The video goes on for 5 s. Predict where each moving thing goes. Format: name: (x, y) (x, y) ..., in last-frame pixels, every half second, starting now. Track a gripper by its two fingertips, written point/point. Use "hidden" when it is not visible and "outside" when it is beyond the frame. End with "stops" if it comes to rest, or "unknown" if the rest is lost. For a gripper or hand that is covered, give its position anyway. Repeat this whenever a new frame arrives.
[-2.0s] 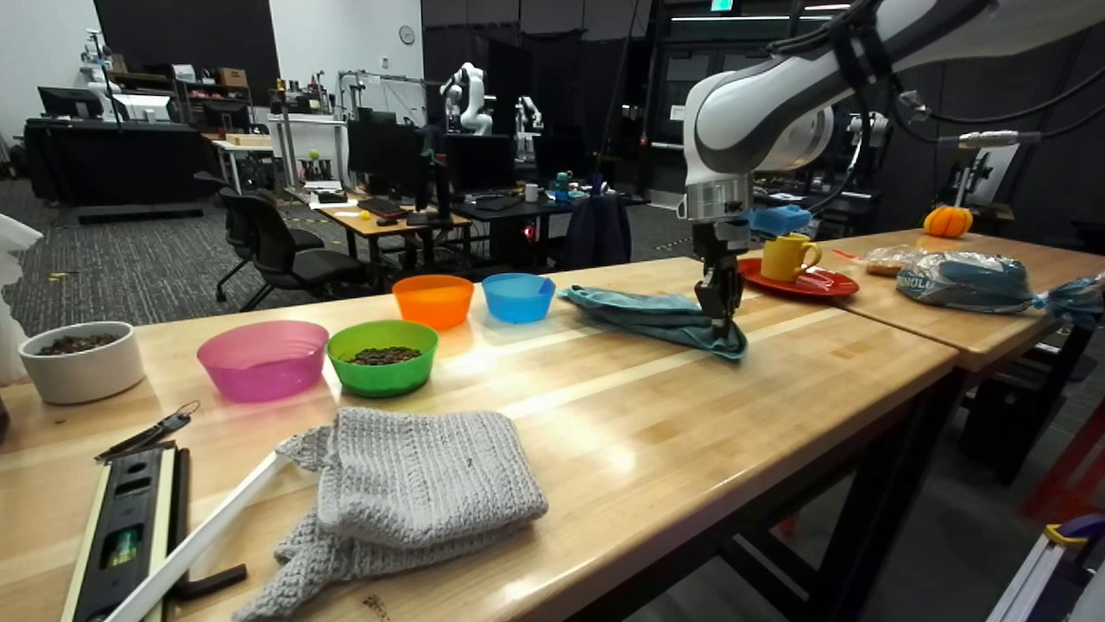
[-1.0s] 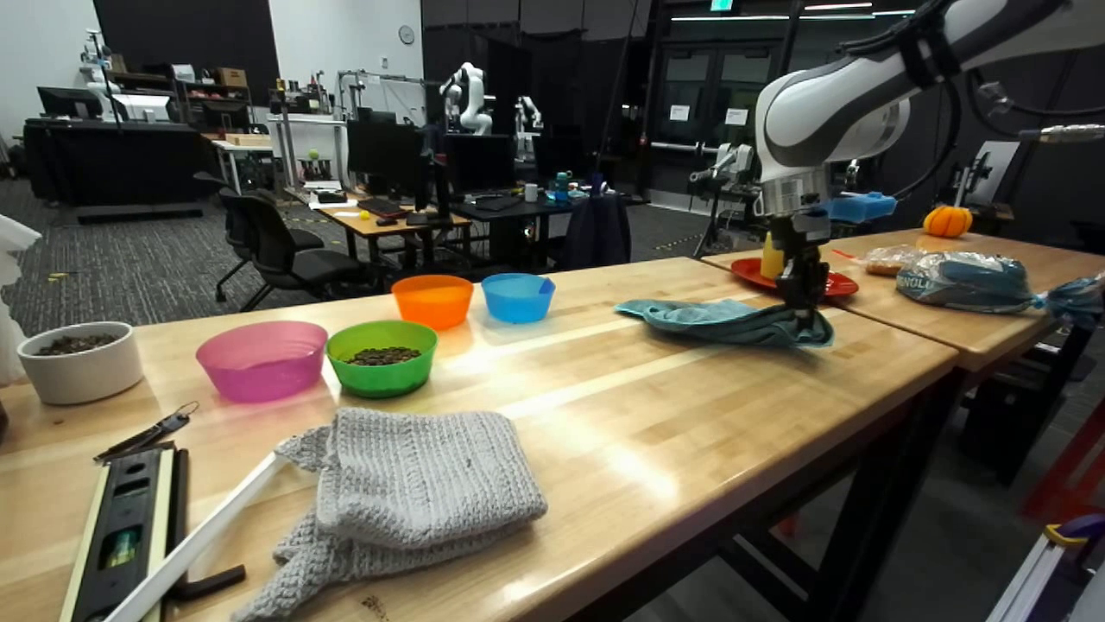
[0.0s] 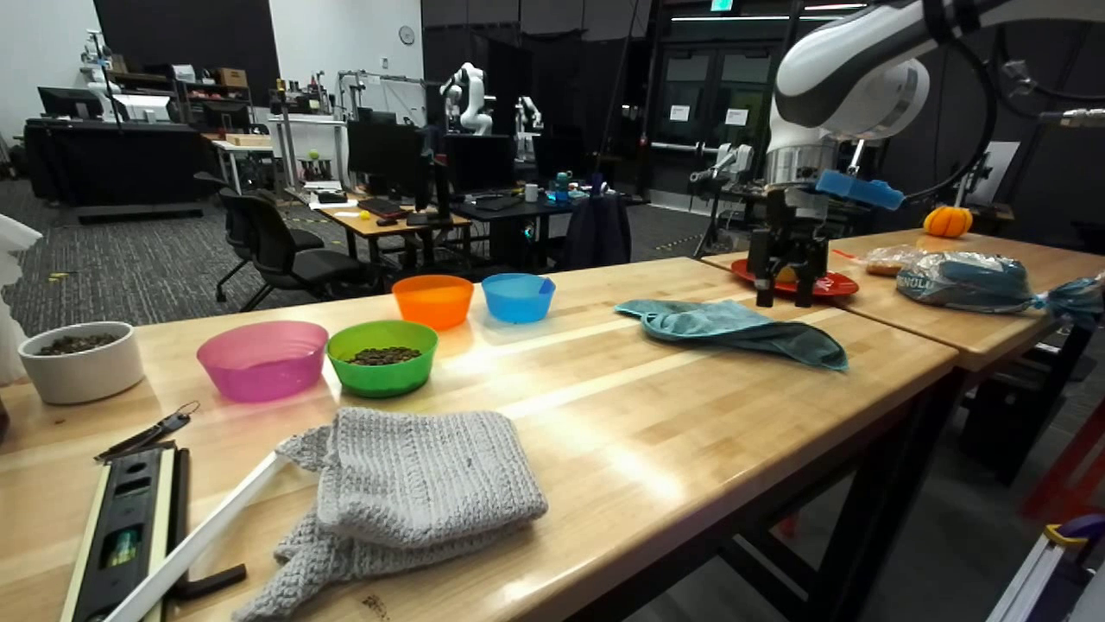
teal cloth: (732, 330) (732, 330) (732, 330) (732, 330) (732, 330) (730, 328) (724, 323) (715, 316) (698, 311) (682, 309) (671, 309)
gripper: (801, 310)/(766, 309) (816, 315)/(772, 306) (837, 330)/(788, 320) (843, 343)/(792, 331) (836, 356)/(793, 344) (822, 365)/(809, 361) (806, 346)/(804, 345) (769, 306)/(766, 305) (720, 279)/(718, 279) (676, 285)/(673, 285) (637, 296)/(635, 296)

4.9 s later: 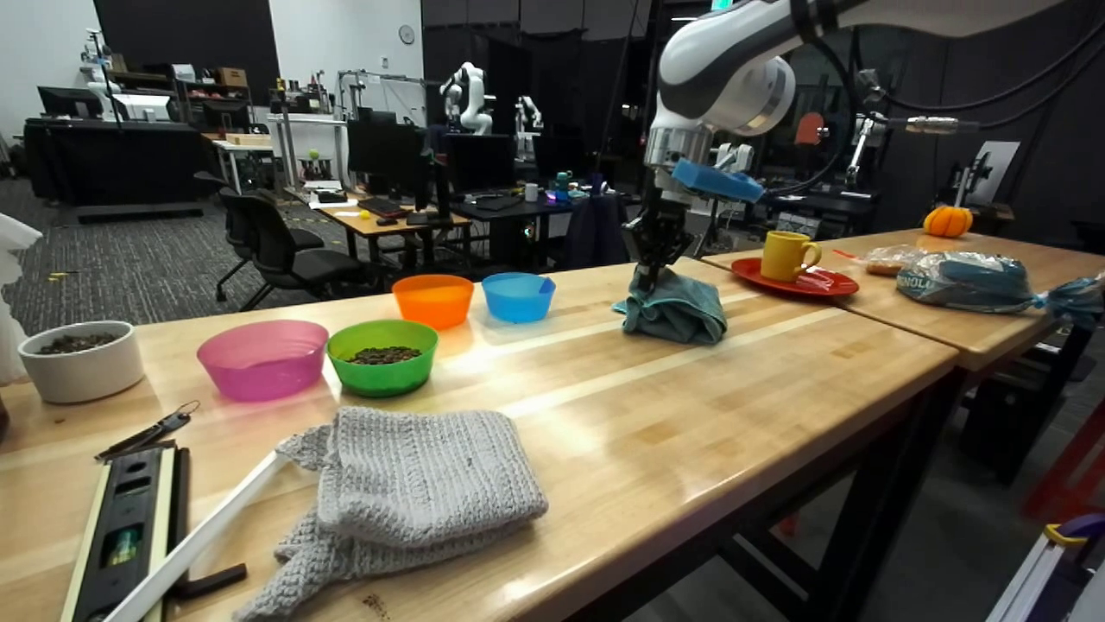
gripper: (647, 292)/(645, 292) (627, 308)/(621, 308) (634, 296)/(606, 294) (653, 268)/(611, 261) (656, 278)/(635, 276) (659, 296)/(659, 296) (674, 325)/(673, 325) (670, 305)/(670, 305) (674, 277)/(672, 277) (691, 267)/(668, 268) (716, 266)/(680, 268)

